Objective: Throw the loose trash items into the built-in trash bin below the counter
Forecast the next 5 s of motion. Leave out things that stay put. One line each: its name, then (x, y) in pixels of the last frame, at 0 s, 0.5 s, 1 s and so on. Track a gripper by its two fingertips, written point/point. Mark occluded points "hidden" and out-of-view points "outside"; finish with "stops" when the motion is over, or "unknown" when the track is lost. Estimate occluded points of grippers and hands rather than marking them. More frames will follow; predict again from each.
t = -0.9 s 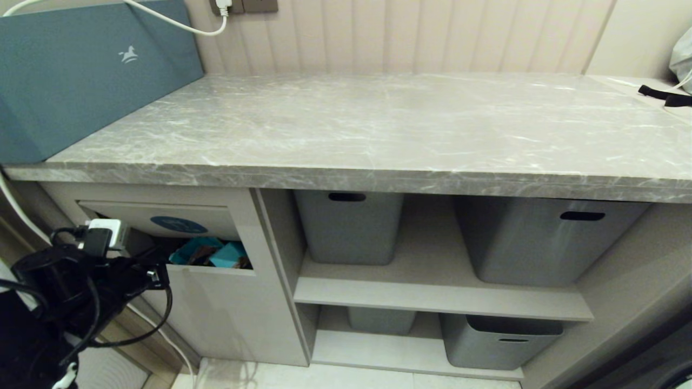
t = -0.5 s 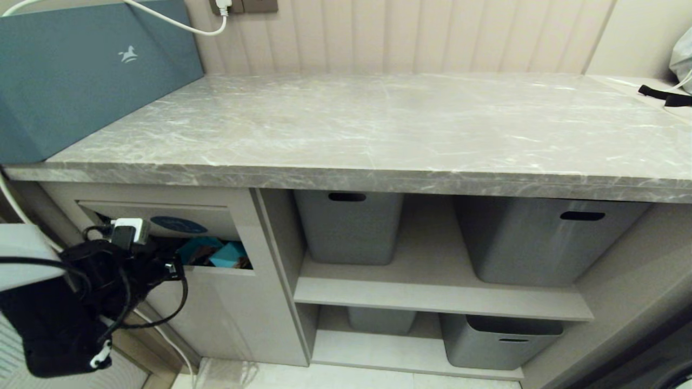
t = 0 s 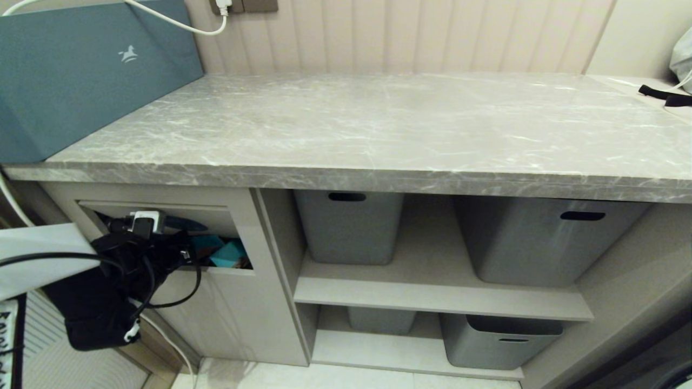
trash bin flap with blue sticker: (173, 220) hidden (170, 227) (168, 229) stops
robot's left gripper: (184, 232)/(186, 232) (190, 221)/(191, 221) (185, 237)/(187, 237) (169, 244)/(171, 245) (127, 261)/(129, 261) (77, 311)/(80, 311) outside outside stops

